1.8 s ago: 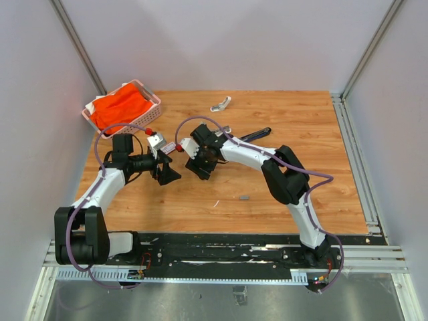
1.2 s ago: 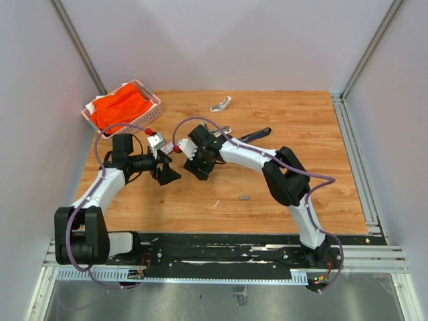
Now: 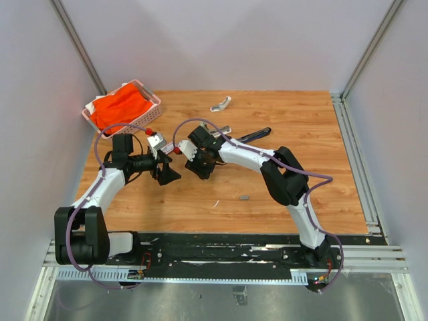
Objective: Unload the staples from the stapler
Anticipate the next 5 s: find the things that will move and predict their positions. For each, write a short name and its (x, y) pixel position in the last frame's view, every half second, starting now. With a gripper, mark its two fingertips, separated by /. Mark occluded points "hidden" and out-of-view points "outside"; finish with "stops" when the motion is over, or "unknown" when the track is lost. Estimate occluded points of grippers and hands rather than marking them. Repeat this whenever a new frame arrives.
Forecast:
robot's right gripper: (201, 178)/(204, 170) (202, 177)/(204, 172) (201, 178)/(205, 169) (197, 173)/(201, 162) (197, 177)/(202, 166) (199, 177)/(202, 169) (199, 176)/(202, 171) (199, 176)/(201, 172) (199, 178)/(202, 170) stops

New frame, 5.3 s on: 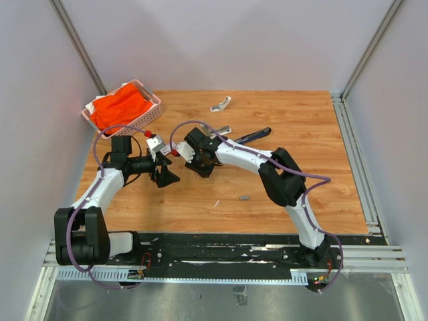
robot's right gripper: (203, 177)/(204, 173) (202, 176)/(205, 166) (220, 175)/(222, 162) (240, 194)/(240, 184) (243, 199)/(242, 189) (244, 201)/(243, 191) (243, 197)/(243, 192) (240, 197)/(240, 192) (244, 200)/(244, 192) (243, 196)/(243, 191) (243, 195)/(243, 191)

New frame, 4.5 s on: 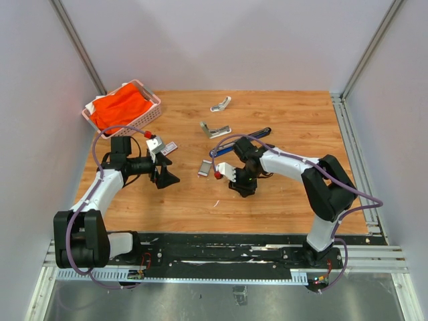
robot's right gripper: (243, 196)/(243, 191) (243, 195)/(243, 191) (241, 192)/(241, 189) (241, 194)/(241, 187) (242, 194)/(243, 189) (242, 193)/(242, 190) (227, 170)/(228, 168) (208, 169)/(209, 167) (203, 169)/(204, 167) stops

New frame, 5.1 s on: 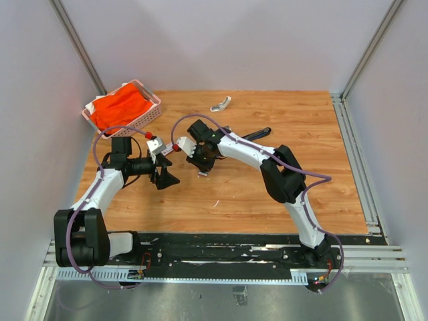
robot's right gripper: (203, 172)/(204, 169) (203, 172)/(204, 170) (202, 174)/(202, 172) (201, 175)/(202, 172) (201, 176)/(202, 171) (201, 175)/(203, 169) (199, 172)/(202, 161) (200, 179)/(203, 166) (198, 182)/(202, 169) (200, 183)/(203, 171) (200, 179)/(202, 175)

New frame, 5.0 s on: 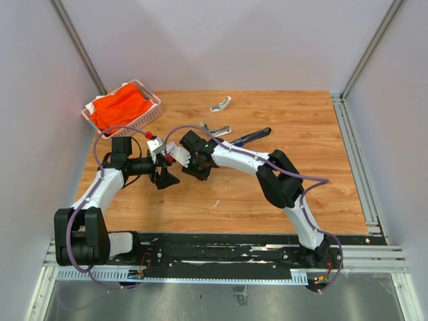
robot's left gripper: (172, 164)/(180, 180) (172, 164)/(180, 180) (164, 155)/(176, 169) (159, 138)/(172, 151) (176, 148)/(190, 163) (176, 147)/(191, 162) (188, 149)/(202, 165) (203, 155)/(213, 173) (183, 123)/(198, 140) (165, 132)/(179, 146) (166, 136)/(179, 150)
robot's right gripper: (200, 179)/(202, 175) (200, 183)/(203, 171) (202, 166)/(207, 154) (229, 157)/(235, 144) (235, 166)/(240, 151) (249, 157)/(258, 138) (255, 154)/(264, 136) (255, 153)/(265, 135) (253, 156)/(264, 138) (250, 160)/(260, 141) (250, 161)/(259, 142)

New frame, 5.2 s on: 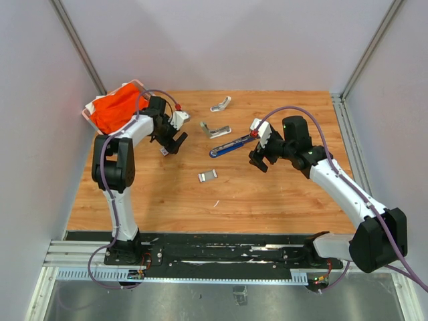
white and red staple box sleeve: (169, 148) (169, 148) (170, 151) (174, 166) (185, 178) (192, 182) (195, 180) (197, 180) hidden hidden hidden
robot's left gripper: (165, 139)/(177, 152) (164, 144)/(174, 154) (166, 148)/(172, 155) (170, 165)/(175, 172) (180, 175)/(184, 184) (188, 179)/(191, 188) (191, 178)/(193, 188) (190, 177)/(192, 187) (190, 175)/(193, 186) stops
robot's right gripper: (250, 161)/(259, 142) (250, 161)/(259, 142) (246, 165)/(255, 147) (234, 166)/(244, 156) (225, 169)/(235, 164) (218, 164)/(227, 166) (218, 168)/(226, 172) (217, 167)/(225, 171) (216, 166)/(223, 170) (213, 166)/(221, 170) (211, 167)/(219, 171)

